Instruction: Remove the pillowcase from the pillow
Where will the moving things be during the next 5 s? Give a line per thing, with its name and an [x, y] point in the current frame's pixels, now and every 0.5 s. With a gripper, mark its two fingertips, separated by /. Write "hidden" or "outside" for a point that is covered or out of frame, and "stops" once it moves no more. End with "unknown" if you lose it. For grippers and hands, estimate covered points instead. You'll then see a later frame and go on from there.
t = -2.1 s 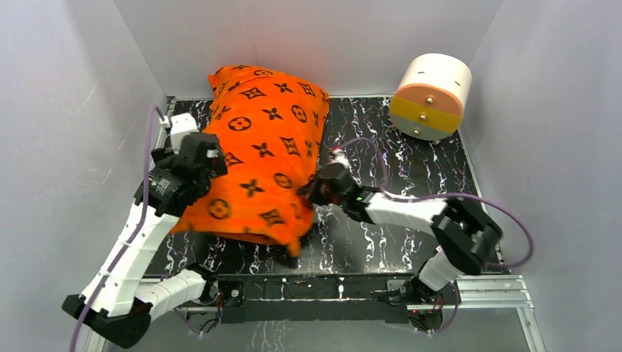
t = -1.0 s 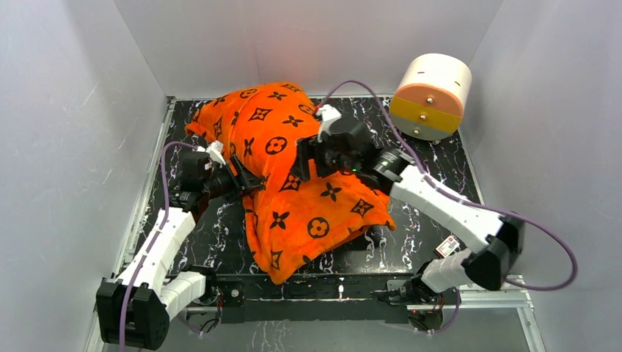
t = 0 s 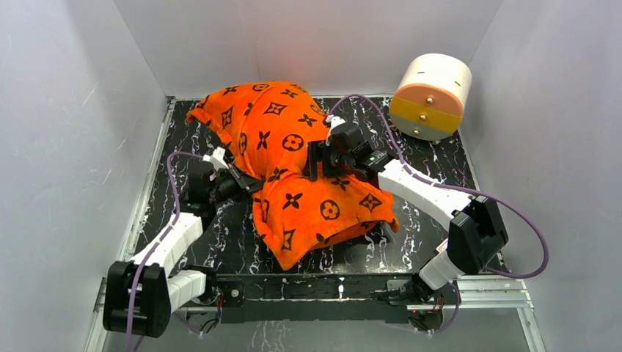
orange patterned pillowcase: [294, 171] [279, 161] [296, 158] [313, 155] [330, 153] [333, 157] [336, 161] [303, 160] [286, 159] stops
robot's left gripper: [267, 183]/[267, 183] [251, 155]/[252, 154] [273, 141]/[275, 141] [309, 146]/[322, 148] [286, 142]/[315, 147] [272, 209]/[297, 206] [294, 209]/[296, 209] [301, 226]/[320, 233] [309, 184]/[338, 202] [319, 183]/[335, 195] [316, 181]/[317, 182]
robot's right gripper: [304, 173]/[326, 170] [290, 169]/[311, 168] [309, 165]/[335, 162] [355, 155]/[385, 157] [342, 165]/[369, 164] [347, 184]/[374, 185] [345, 184]/[372, 184] [330, 158]/[358, 153] [379, 174]/[406, 184] [375, 191]/[395, 205] [357, 192]/[377, 202]

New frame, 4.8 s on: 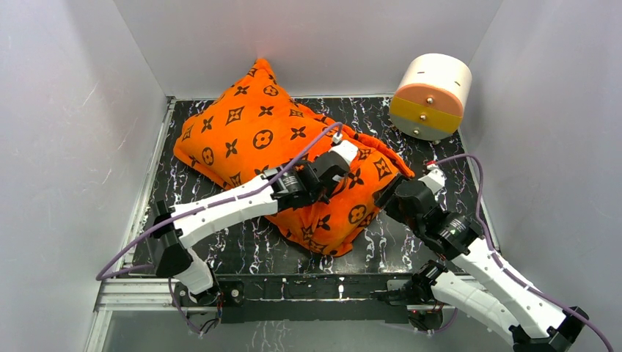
orange patterned pillowcase: [289, 159] [285, 159] [279, 157] [273, 159] [272, 165] [271, 166] [273, 170] [275, 175] stops
white pillow: hidden hidden hidden hidden [273, 168] [273, 168] [275, 172] [278, 176] stops
robot's left gripper: [323, 184]/[325, 186] [318, 184]/[319, 184] [323, 192]/[325, 192] [315, 186]/[317, 187] [284, 172]/[286, 172] [285, 175]/[286, 175] [279, 177]/[281, 177] [293, 185]/[295, 185] [297, 186]/[299, 186] [297, 186]/[299, 186] [290, 186]/[291, 186]
robot's right gripper: [374, 194]/[391, 204] [345, 188]/[368, 197] [358, 176]/[369, 181] [348, 172]/[368, 180] [320, 169]/[341, 172] [307, 173]/[322, 175] [367, 169]/[367, 169] [363, 164]/[381, 172] [358, 182]/[378, 190] [335, 185]/[365, 191] [370, 194]/[371, 195]

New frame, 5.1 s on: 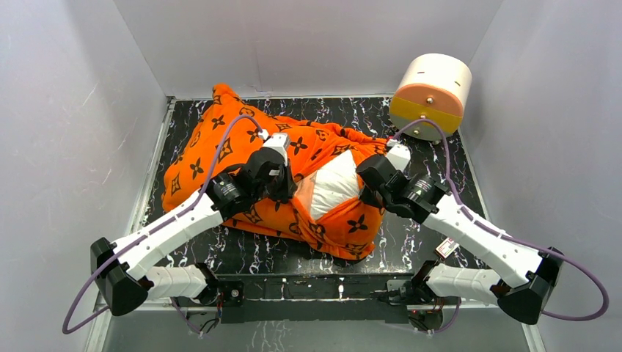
robot's left gripper: [293, 186]/[295, 186] [262, 178]/[263, 178] [287, 151]/[312, 158] [303, 169]/[314, 175] [276, 157]/[277, 157] [290, 145]/[318, 154] [320, 184]/[345, 203] [312, 187]/[339, 204] [310, 188]/[328, 198] [310, 188]/[328, 197] [302, 182]/[322, 190]
robot's right gripper: [362, 192]/[366, 193] [371, 197]/[371, 197] [344, 209]/[344, 209] [350, 202]/[350, 202] [375, 193]/[375, 193] [370, 190]/[370, 190] [359, 192]/[370, 197] [369, 198]/[369, 198] [371, 199]/[383, 205] [350, 196]/[352, 197] [373, 201]/[373, 201]

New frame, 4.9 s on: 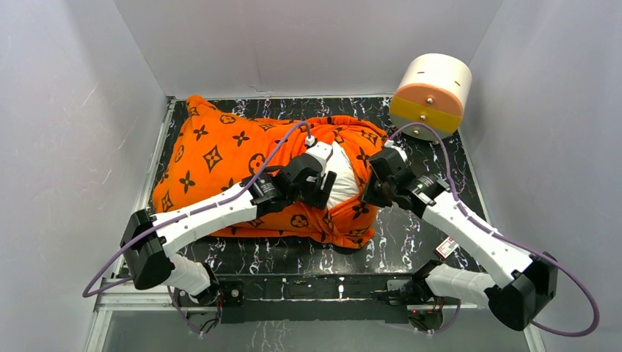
robot's left gripper: [307, 187]/[326, 195] [303, 181]/[328, 192] [339, 171]/[360, 196] [335, 187]/[337, 190] [332, 187]/[333, 188] [332, 188]/[334, 189] [312, 178]/[313, 178] [298, 179]/[315, 188] [325, 193]/[345, 218] [323, 195]/[334, 213] [325, 191]/[327, 193]
robot's right gripper: [362, 197]/[362, 197] [366, 205]/[366, 205] [365, 205]/[365, 205] [368, 204]/[368, 204] [358, 203]/[365, 206] [344, 202]/[352, 207] [361, 215]/[361, 215] [348, 218]/[348, 218] [350, 217]/[350, 217] [352, 216]/[352, 216] [354, 213]/[354, 213]

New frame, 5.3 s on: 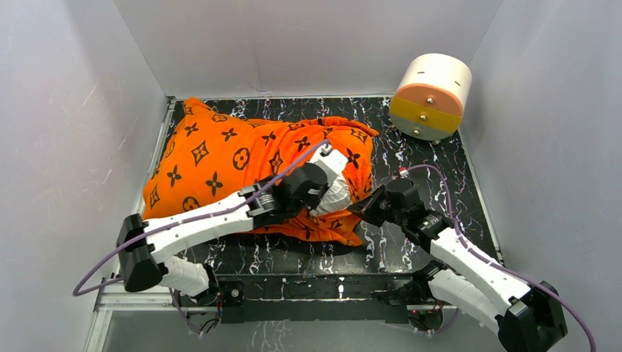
orange patterned pillowcase: [258, 176] [251, 176] [248, 178] [246, 182] [245, 183] [246, 182] [250, 182] [256, 181] [258, 180] stops
white pillow: [259, 177] [252, 178] [250, 180] [248, 184] [248, 185] [249, 185] [254, 185] [260, 185] [261, 184] [263, 183] [266, 183]
robot's left gripper: [316, 182]/[318, 183] [306, 193]/[308, 195] [297, 206]/[299, 208] [292, 209]/[306, 221] [289, 174]/[318, 191] [299, 197]/[323, 215] [301, 212]/[302, 213] [293, 208]/[310, 218] [318, 186]/[343, 207] [325, 195]/[344, 214] [317, 199]/[319, 200]
robot's right gripper: [351, 210]/[351, 210] [335, 212]/[335, 212] [352, 186]/[368, 194] [323, 174]/[341, 172] [329, 179]/[330, 178] [334, 184]/[334, 184] [358, 176]/[359, 176] [364, 184]/[365, 184] [361, 192]/[362, 193] [366, 194]/[366, 194] [374, 190]/[374, 190]

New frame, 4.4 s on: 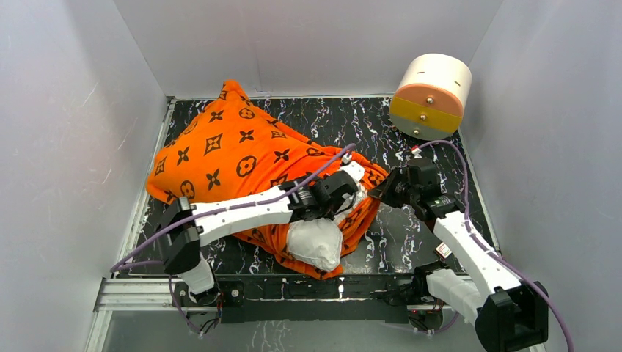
robot's left gripper: [327, 202]/[328, 204] [297, 200]/[299, 201] [301, 184]/[329, 205] [340, 201]/[354, 230] [329, 209]/[330, 210] [303, 203]/[305, 204] [295, 186]/[322, 206] [331, 197]/[351, 224] [315, 218]/[319, 223] [306, 215]/[308, 216] [313, 213]/[315, 213]
robot's right gripper: [371, 192]/[372, 192] [370, 189]/[371, 189] [372, 190]/[372, 190] [370, 197]/[370, 197] [372, 198]/[372, 198] [367, 188]/[367, 188] [366, 190]/[366, 190] [366, 196]/[377, 207] [348, 211]/[352, 216] [371, 202]/[371, 202] [379, 190]/[379, 190]

